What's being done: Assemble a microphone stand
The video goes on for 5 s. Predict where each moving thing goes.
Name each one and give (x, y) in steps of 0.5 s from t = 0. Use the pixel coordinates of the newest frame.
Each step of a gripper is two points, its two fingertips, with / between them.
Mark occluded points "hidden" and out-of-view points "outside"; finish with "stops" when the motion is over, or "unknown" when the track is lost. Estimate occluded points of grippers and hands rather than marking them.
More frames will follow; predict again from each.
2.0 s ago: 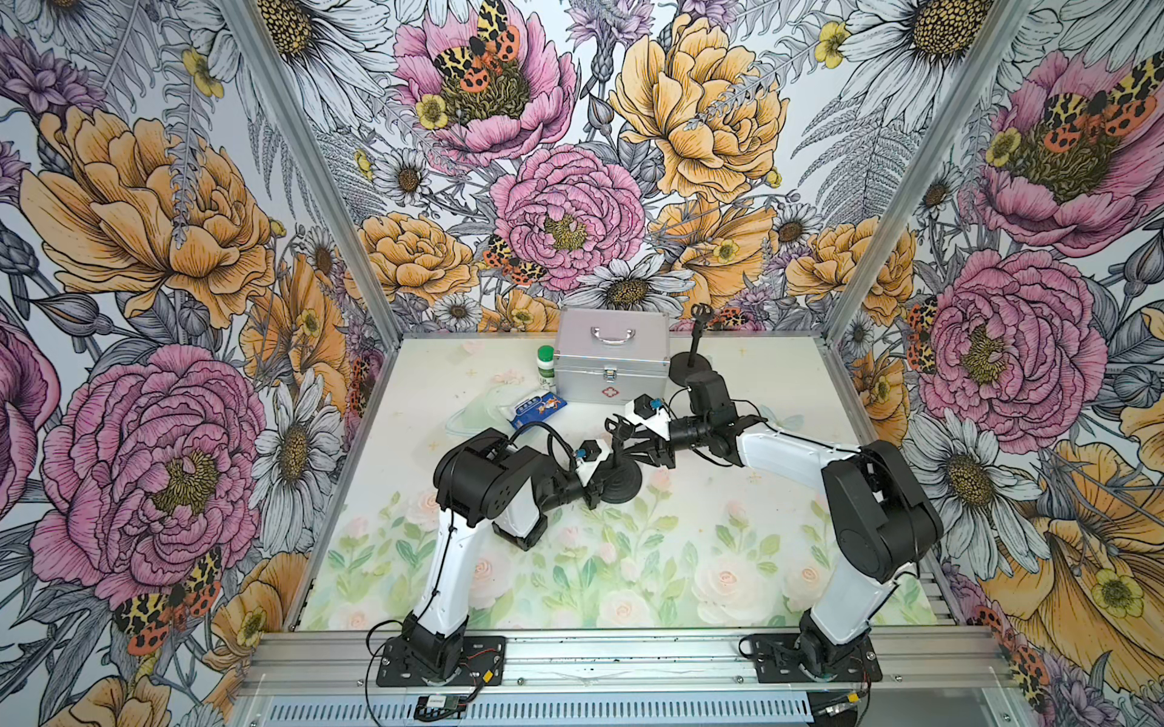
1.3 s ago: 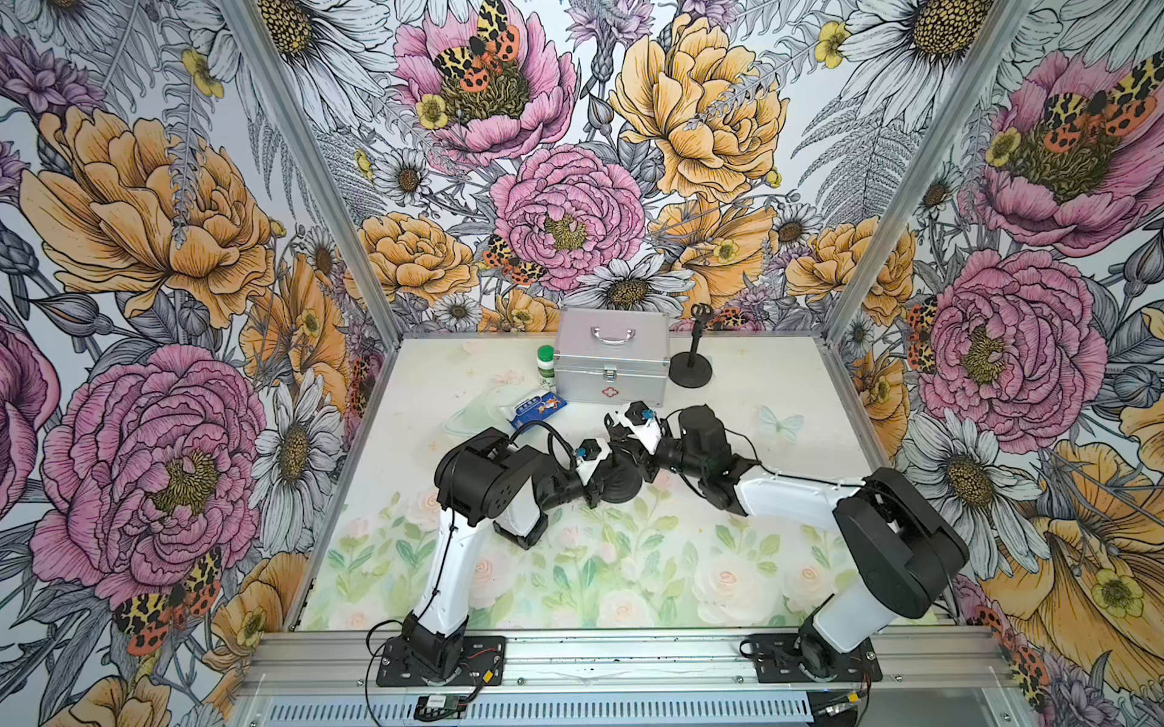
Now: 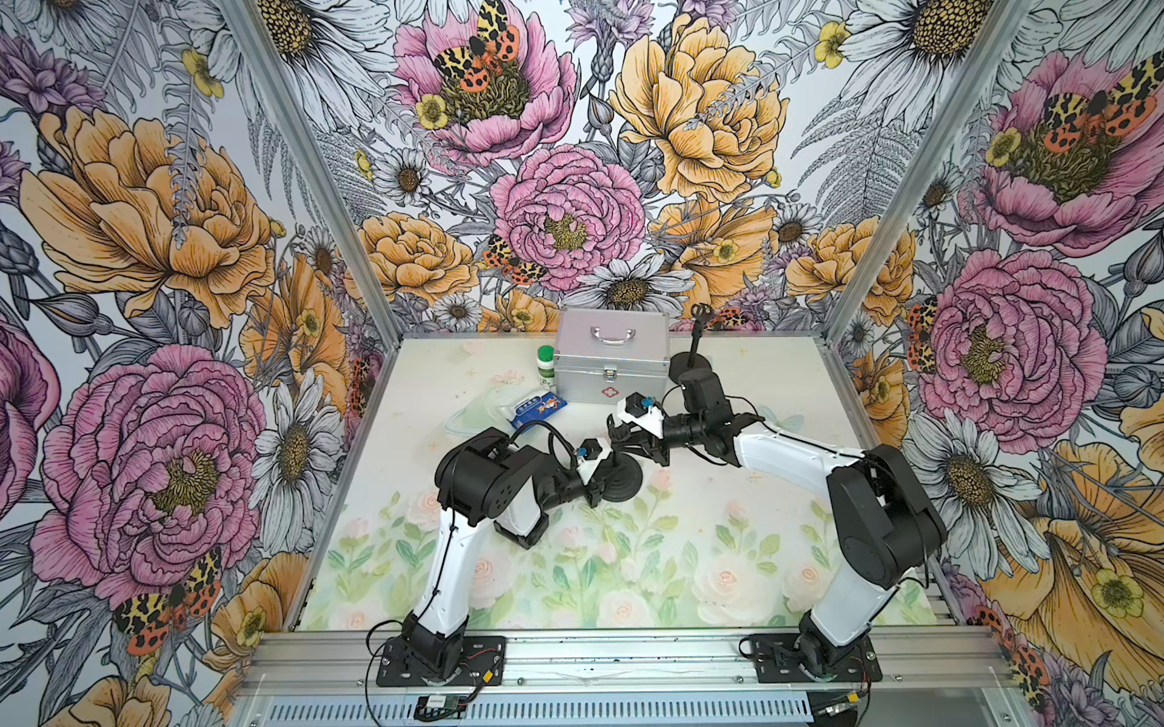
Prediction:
robot's right gripper: (612, 446)/(613, 437) (611, 439)/(620, 434) (628, 449)/(637, 428) (610, 444)/(610, 435) (610, 439)/(615, 433) (609, 447)/(621, 431) (614, 449)/(614, 433) stops

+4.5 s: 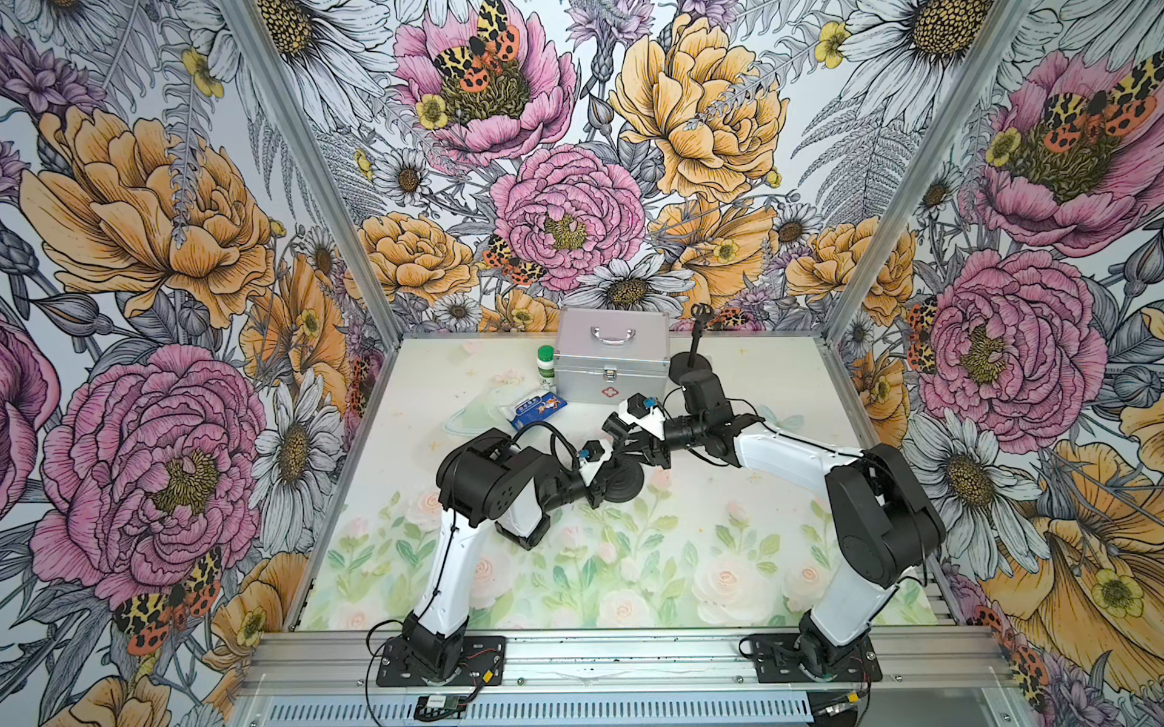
round black stand base: (620, 478) (619, 478) (618, 479) (618, 480) (618, 480) (618, 479) (631, 469) (678, 434) (726, 389) (746, 367) (744, 371)
black pole with microphone clip: (617, 442) (615, 439) (616, 439) (618, 440) (617, 440) (613, 438) (629, 428) (682, 394) (734, 350) (753, 329) (754, 332)
robot's left gripper: (626, 463)/(629, 469) (625, 463)/(629, 469) (625, 463)/(629, 469) (625, 463)/(629, 469) (625, 463)/(629, 469) (625, 463)/(628, 469) (618, 465)/(626, 476) (611, 456)/(621, 471) (597, 451)/(611, 471) (587, 442)/(610, 473) (575, 435)/(603, 469)
robot's right gripper: (612, 454)/(613, 438) (611, 447)/(615, 438) (611, 445)/(621, 436) (624, 453)/(627, 433) (614, 449)/(613, 440) (607, 445)/(614, 438) (611, 439)/(619, 433) (680, 398)/(688, 394) (737, 337)/(747, 335) (747, 325)/(756, 323) (737, 351)/(779, 348)

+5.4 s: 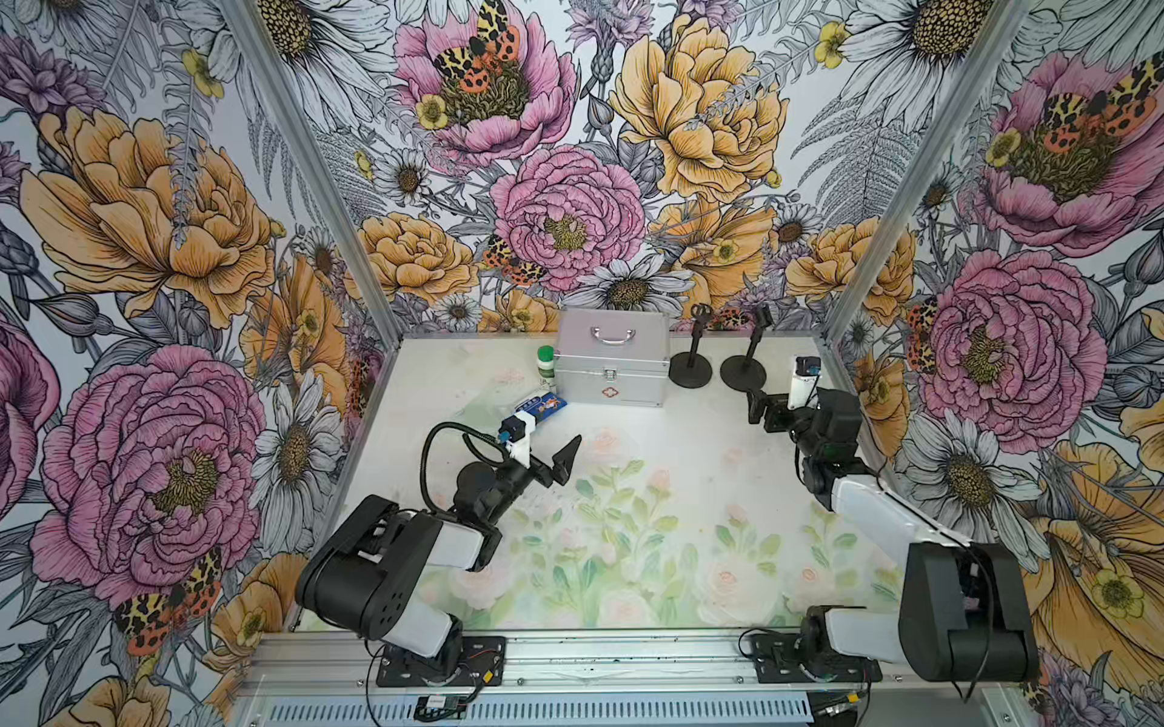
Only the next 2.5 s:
robot's left gripper: (542, 415)/(579, 437) (459, 410)/(510, 409) (435, 443)/(484, 444) (439, 420)/(485, 421) stops
robot's right gripper: (749, 386)/(793, 384) (754, 440)/(800, 439) (748, 437)/(793, 437) (750, 419)/(795, 419) stops

